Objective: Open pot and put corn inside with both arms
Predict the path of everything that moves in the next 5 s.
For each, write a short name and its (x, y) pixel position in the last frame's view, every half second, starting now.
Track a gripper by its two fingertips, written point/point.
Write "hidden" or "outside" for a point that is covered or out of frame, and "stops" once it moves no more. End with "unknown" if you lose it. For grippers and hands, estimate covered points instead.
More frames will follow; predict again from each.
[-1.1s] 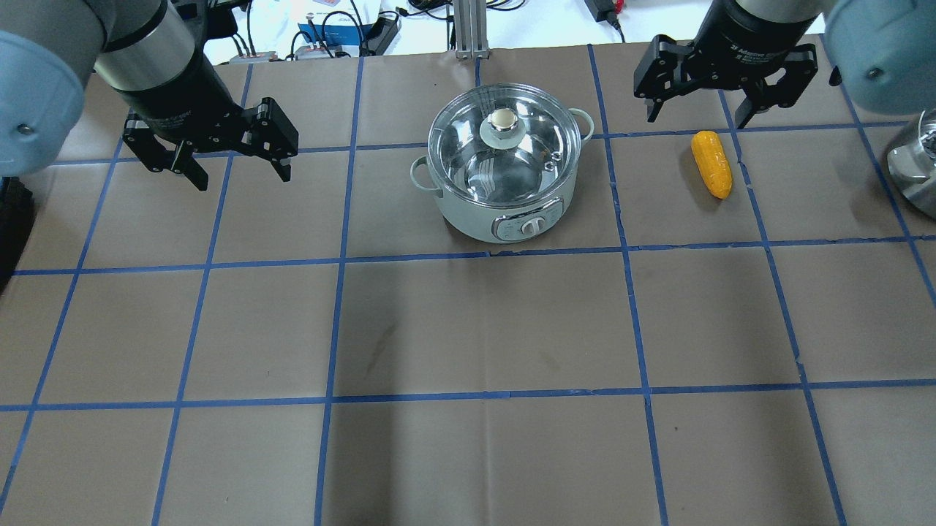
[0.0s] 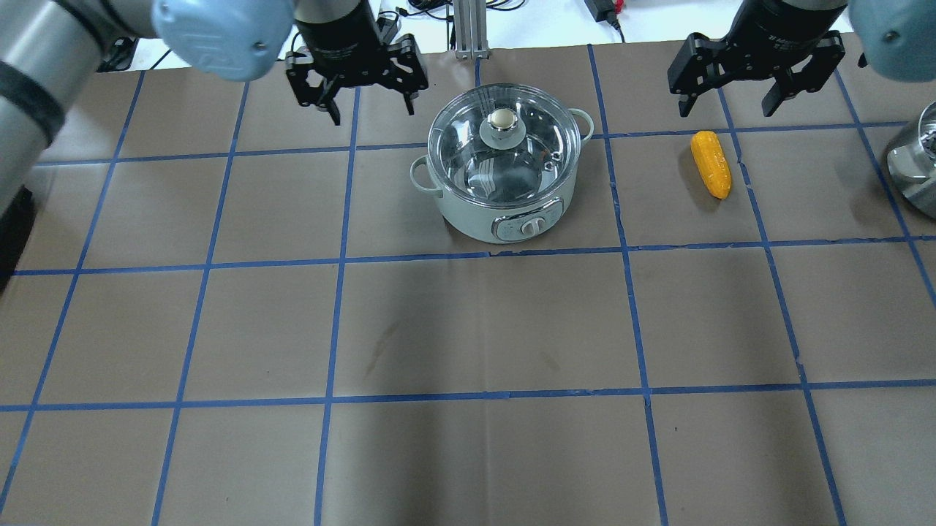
glass pot lid: (503, 142) (503, 142) (503, 142) (504, 141) (507, 133) (401, 114) (273, 125) (242, 191) (262, 225) stops
yellow corn cob: (711, 164) (711, 164) (711, 164) (715, 160) (741, 137) (675, 115) (569, 118) (504, 154) (501, 167) stops
robot's left gripper: (340, 121)/(407, 111) (431, 113)/(490, 101) (472, 130)/(526, 117) (489, 134)/(527, 125) (492, 122)/(522, 114) (400, 84)/(432, 78) (223, 115)/(254, 111) (216, 188)/(242, 185) (239, 211)/(270, 206) (218, 185)/(272, 179) (166, 177)/(234, 171)
robot's right gripper: (685, 111)/(762, 111) (723, 112)/(784, 107) (698, 148)/(743, 143) (697, 166)/(720, 164) (722, 139)/(743, 138) (682, 95)/(707, 95) (534, 118)/(557, 117) (491, 152)/(512, 151) (493, 170)/(513, 168) (486, 146)/(534, 141) (533, 108)/(598, 105)

